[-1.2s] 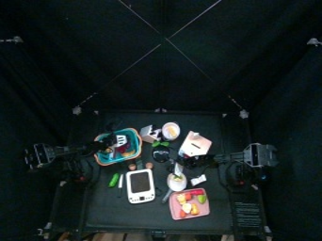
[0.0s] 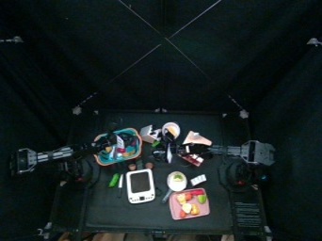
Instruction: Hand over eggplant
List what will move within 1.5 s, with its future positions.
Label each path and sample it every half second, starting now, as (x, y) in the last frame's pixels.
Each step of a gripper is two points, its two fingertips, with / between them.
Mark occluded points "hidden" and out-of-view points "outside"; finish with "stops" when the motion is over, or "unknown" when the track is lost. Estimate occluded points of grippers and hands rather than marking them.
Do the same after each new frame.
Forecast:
purple toy eggplant: (133, 142) (145, 144) (151, 142) (154, 141)
left gripper: (135, 143)/(132, 139) (146, 145)/(144, 140) (152, 143)/(151, 138) (155, 142)/(153, 137)
right gripper: (153, 157)/(154, 148) (155, 152)/(156, 141) (155, 149)/(157, 138) (155, 148)/(157, 137)

